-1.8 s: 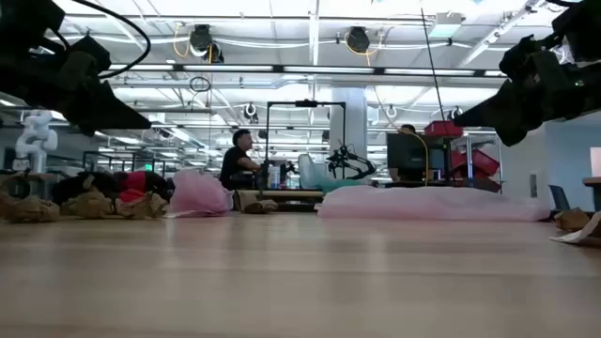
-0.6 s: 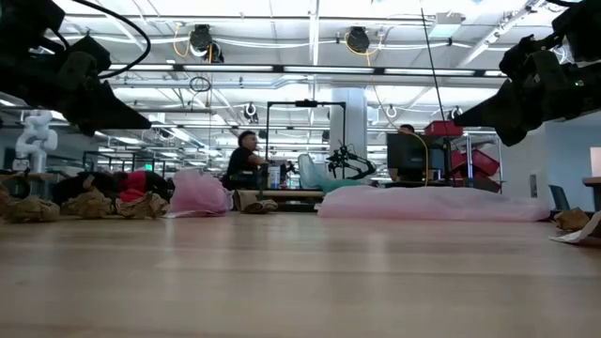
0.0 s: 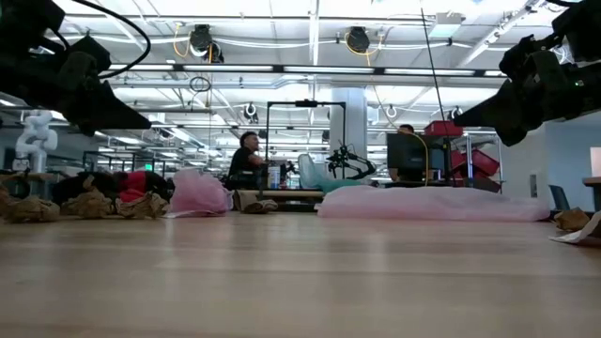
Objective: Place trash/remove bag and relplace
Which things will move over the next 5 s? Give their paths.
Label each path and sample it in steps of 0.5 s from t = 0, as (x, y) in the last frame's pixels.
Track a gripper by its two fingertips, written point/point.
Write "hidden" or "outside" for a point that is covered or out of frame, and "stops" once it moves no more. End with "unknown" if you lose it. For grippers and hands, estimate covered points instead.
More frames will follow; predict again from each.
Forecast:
crumpled pink foam wrap: (200, 193) (200, 193) (200, 193) (200, 193) (200, 193) (200, 193) (203, 187) (209, 176) (201, 77) hidden hidden
robot's left gripper: (153, 129)/(153, 129) (155, 124)/(155, 124) (161, 106)/(161, 106) (185, 64)/(185, 64) (200, 141)/(200, 141) (204, 151)/(214, 150) (191, 184)/(203, 185) (196, 190)/(197, 191) (207, 80)/(207, 80) outside outside

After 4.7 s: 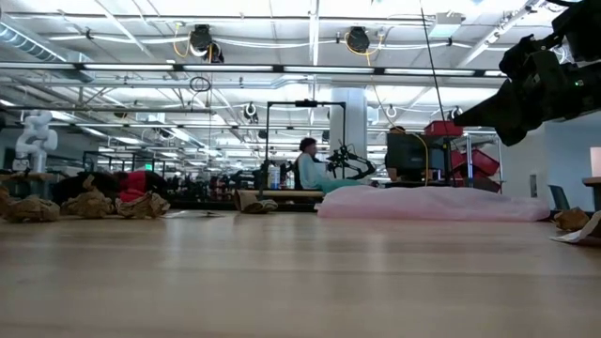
robot's left gripper: outside outside outside outside outside outside outside (280, 33)/(280, 33) (244, 123)/(244, 123) (249, 123)/(254, 121) (244, 94)/(248, 93)
robot's right gripper: (453, 122)/(453, 122) (453, 122)/(453, 122) (453, 122)/(453, 122) (453, 122)/(453, 122) (453, 122)/(453, 122) (453, 122)/(453, 122) (448, 90)/(448, 90) (449, 52)/(449, 52) (407, 14)/(407, 14) (382, 8)/(382, 8) (388, 15)/(388, 15)

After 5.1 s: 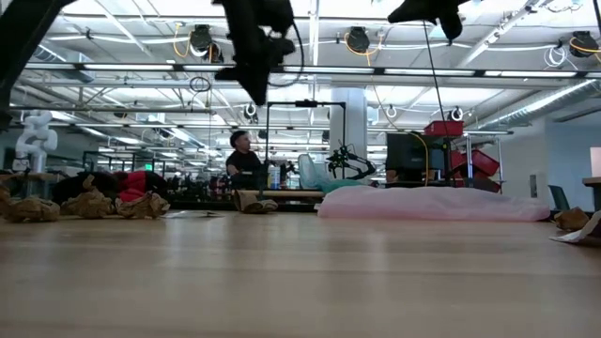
curled brown cardboard scrap: (254, 203) (254, 203) (254, 203) (254, 203) (259, 203) (281, 189) (300, 124) (204, 151) (122, 200) (91, 204) (61, 208)
robot's left gripper: (260, 103)/(263, 102) (277, 167)/(282, 166) (252, 172)/(263, 175) (243, 178)/(255, 180) (248, 191)/(259, 192) (272, 189)/(272, 189) (306, 112)/(306, 112) outside outside outside (200, 96)/(195, 81)
robot's right gripper: (389, 19)/(389, 19) (401, 14)/(401, 14) (408, 11)/(408, 11) (408, 11)/(408, 11) (408, 10)/(408, 10) (409, 9)/(409, 9) (415, 1)/(415, 1) outside outside outside outside

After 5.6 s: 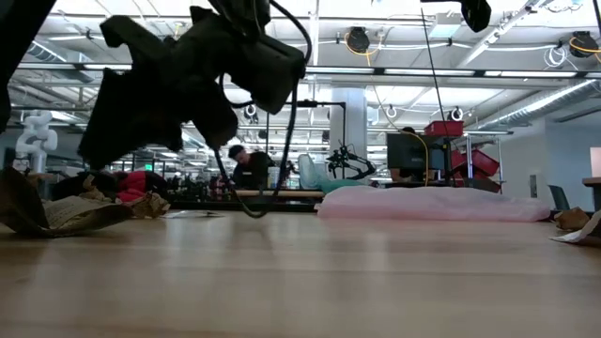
curled brown cardboard scrap: (54, 208) (54, 208) (23, 205) (45, 184) (145, 115) hidden hidden hidden hidden hidden hidden
black trash bin with teal liner: hidden hidden hidden hidden hidden hidden hidden hidden hidden (13, 42) (68, 82)
robot's left gripper: (92, 165)/(83, 156) (116, 196)/(106, 187) (69, 226)/(55, 217) (63, 226)/(63, 225) (197, 90)/(197, 90) outside outside outside outside outside (123, 1)/(123, 0)

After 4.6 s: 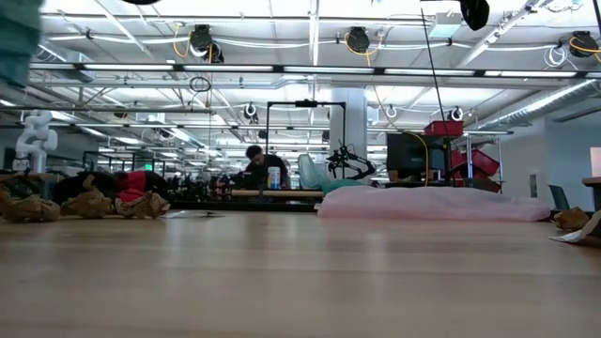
black trash bin with teal liner: (13, 42) (81, 92) (194, 115) (276, 109) (285, 109) stops
robot's left gripper: outside (154, 8)/(154, 8) (279, 58)/(279, 58) (308, 37)/(308, 37) (224, 38)/(224, 38) (182, 129)/(182, 129) (182, 185)/(182, 185) (192, 192)/(195, 191) (191, 211)/(192, 215) (199, 217)/(200, 219) (197, 195)/(197, 195)
robot's right gripper: outside outside outside outside outside (408, 9)/(408, 9) (392, 19)/(392, 19) (389, 16)/(389, 16) stops

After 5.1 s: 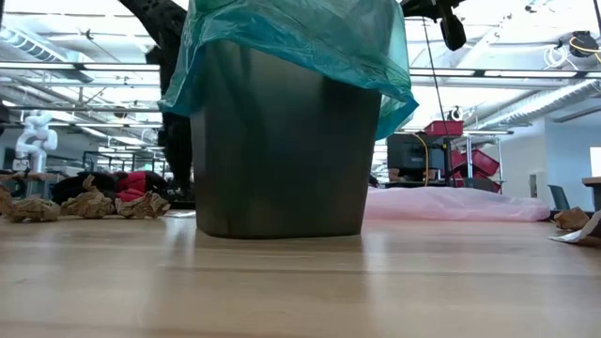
crumpled brown paper: (142, 206) (131, 206) (113, 207) (69, 207) (69, 207) (69, 207) (69, 207) (64, 207) (73, 197) (137, 151) hidden
crumpled brown paper: (87, 204) (83, 204) (78, 204) (56, 202) (56, 202) (56, 202) (56, 202) (53, 203) (46, 204) stops
crumpled brown paper: (26, 207) (26, 207) (26, 207) (18, 206) (18, 206) (18, 206) (18, 206) (15, 207) (8, 208) stops
robot's left gripper: (186, 188)/(186, 188) (151, 187)/(154, 185) (124, 201)/(128, 200) (105, 218)/(105, 218) (114, 137)/(114, 137) (57, 147)/(66, 147) (66, 174)/(88, 175) (65, 193)/(87, 196) (56, 225)/(63, 226) (149, 133)/(149, 133) (159, 76)/(160, 76)
robot's right gripper: (389, 14)/(389, 14) (388, 12)/(388, 12) (388, 10)/(388, 10) (388, 8)/(388, 8) (387, 6)/(387, 6) stops

